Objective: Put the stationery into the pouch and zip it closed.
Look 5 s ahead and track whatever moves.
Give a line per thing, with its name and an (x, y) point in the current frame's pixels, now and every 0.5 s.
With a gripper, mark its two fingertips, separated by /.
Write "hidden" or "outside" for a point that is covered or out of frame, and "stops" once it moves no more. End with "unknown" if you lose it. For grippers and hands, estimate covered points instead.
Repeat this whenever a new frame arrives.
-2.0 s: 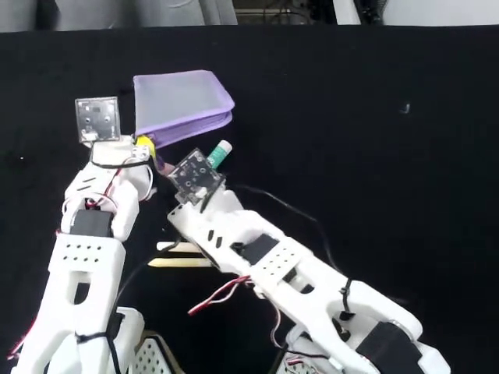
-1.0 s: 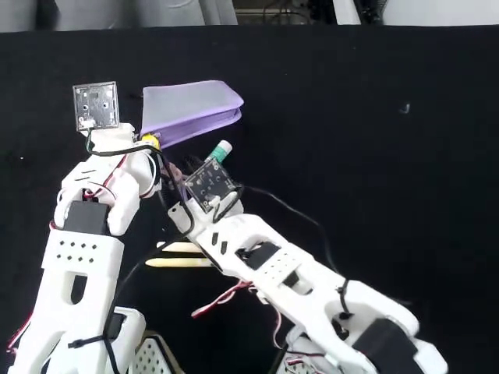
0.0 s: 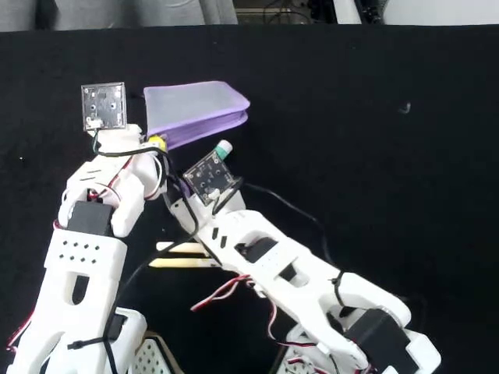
purple mesh zipper pouch: (194, 112) (197, 114) (200, 117) (202, 118) (197, 116) (192, 115) (196, 113) (205, 111) (216, 107) (226, 103) (229, 99)
left gripper: (150, 136)/(157, 140) (151, 135)/(158, 139) (153, 134)/(160, 138) (153, 133)/(160, 137) (145, 131)/(152, 135) (136, 129)/(143, 133) (136, 129)/(143, 134) (148, 129)/(155, 134) (159, 125)/(166, 130) (170, 120)/(176, 125) (172, 113)/(178, 119)
right gripper: (165, 175)/(174, 167) (167, 172)/(176, 165) (169, 170)/(179, 163) (177, 164)/(187, 158) (209, 147)/(220, 140) (241, 129)/(253, 122) (269, 119)/(281, 112) (272, 118)/(284, 111) stops

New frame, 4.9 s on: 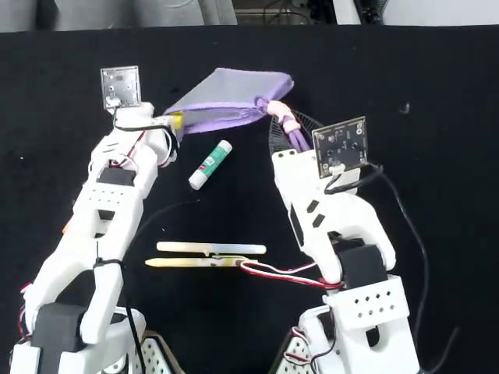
purple mesh zipper pouch: (231, 100) (220, 98) (187, 90) (41, 62) hidden hidden hidden hidden hidden hidden hidden
green and white glue stick: (210, 165) (210, 165) (210, 165) (210, 165) (210, 165) (210, 165) (210, 165) (210, 165) (217, 169) (221, 171) (221, 171)
orange and black marker: (94, 193) (94, 193) (94, 193) (94, 193) (94, 193) (94, 193) (94, 193) (94, 193) (94, 193) (94, 193) (103, 198)
white eraser: hidden hidden hidden (95, 214) (95, 214) (95, 214) (99, 215) (106, 218) (113, 221) stops
left gripper: (173, 114)/(179, 119) (168, 111)/(174, 117) (137, 84)/(143, 90) outside outside outside outside outside outside outside outside
right gripper: (274, 116)/(285, 110) (271, 117)/(283, 111) (258, 123)/(319, 104) (210, 150)/(267, 117) (144, 174)/(184, 141) (102, 184)/(137, 151) (100, 197)/(131, 166) (123, 204)/(149, 175) (139, 189)/(167, 161) (99, 194)/(127, 163) (92, 210)/(115, 179)

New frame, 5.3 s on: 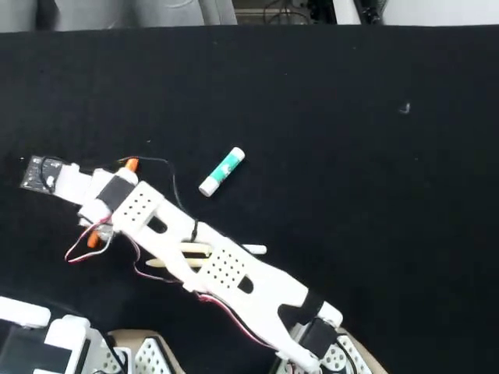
yellow pen: (202, 263) (203, 263) (203, 263) (203, 263) (203, 263) (203, 263) (202, 261) (198, 254) (209, 221) (226, 181) (225, 182)
orange and black marker: (112, 203) (175, 193) (199, 185) stops
white eraser: (117, 222) (159, 225) (167, 226) (167, 226) (167, 226) hidden hidden (165, 226) stops
right gripper: (104, 220)/(122, 191) (171, 199)/(189, 173) (216, 162)/(236, 140) (221, 135)/(245, 113) (198, 229)/(214, 193) (192, 259)/(202, 229) (194, 266)/(199, 244) (189, 259)/(194, 242) (199, 214)/(208, 202) (215, 159)/(232, 151) (213, 163)/(234, 151)

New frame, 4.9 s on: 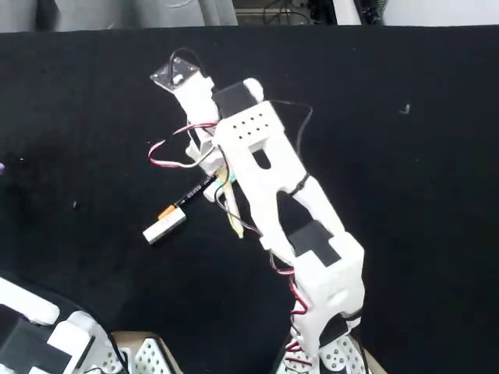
purple mesh zipper pouch: hidden hidden hidden hidden hidden hidden hidden hidden hidden (41, 101) (140, 94)
yellow pen: (225, 182) hidden hidden (232, 190) (234, 189) (235, 191) (235, 191) (238, 186) (237, 147) (231, 83) (242, 61)
right gripper: (213, 161)/(233, 150) (212, 167)/(236, 154) (211, 174)/(239, 157) (212, 170)/(232, 158) (214, 165)/(226, 158) (214, 164)/(224, 159) (214, 164)/(224, 159) (216, 158)/(226, 153) (215, 116)/(225, 112) (211, 47)/(223, 42) (225, 18)/(244, 13)

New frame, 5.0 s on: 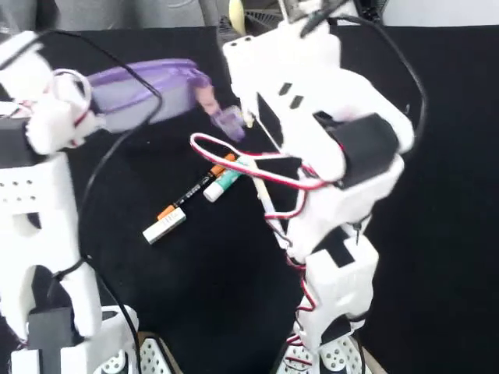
purple mesh zipper pouch: (140, 94) (169, 117) (172, 123) (172, 123) (172, 123) (172, 123) (172, 123) (172, 123) (169, 124) stops
yellow pen: (242, 61) (249, 58) (244, 79) (240, 100) (253, 103) (234, 92) (212, 77) (193, 64) (189, 80) (178, 95) hidden
left gripper: (92, 103)/(97, 110) (122, 118)/(127, 125) (126, 121)/(130, 128) (126, 121)/(130, 128) (126, 122)/(130, 129) (126, 122)/(130, 129) (126, 122)/(130, 129) (126, 122)/(130, 129) (122, 123)/(126, 130) stops
right gripper: (225, 18)/(244, 13) (234, 11)/(258, 6) (225, 33)/(251, 30) (219, 57)/(248, 50) (236, 62)/(268, 55) (218, 51)/(246, 46) (207, 53)/(224, 44) (189, 45)/(206, 39) (183, 63)/(197, 54) (169, 78)/(182, 70) (161, 79)/(189, 61)

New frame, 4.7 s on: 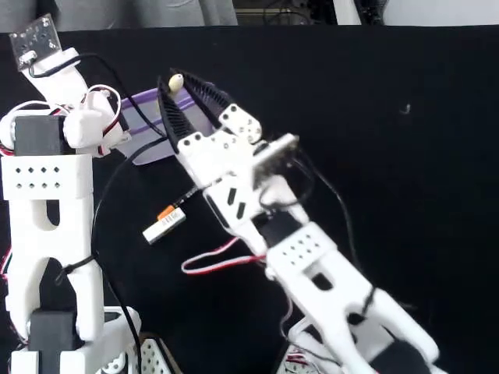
purple mesh zipper pouch: (167, 122) (167, 122) (156, 118) stops
pastel peach and blue pen: hidden hidden (267, 200) (267, 200) (268, 200) (273, 199) (274, 199) (273, 199) (271, 199) (272, 199) (278, 174)
left gripper: (120, 123)/(125, 130) (120, 123)/(125, 130) (108, 121)/(113, 128) (106, 120)/(110, 127) stops
right gripper: (161, 77)/(173, 69) (161, 80)/(199, 55) (180, 108)/(226, 66) (215, 148)/(256, 122) (245, 182)/(281, 168) (257, 184)/(288, 171) (267, 178)/(298, 167) (265, 173)/(295, 162) (256, 173)/(284, 161) (257, 176)/(274, 169) (264, 150)/(275, 146)

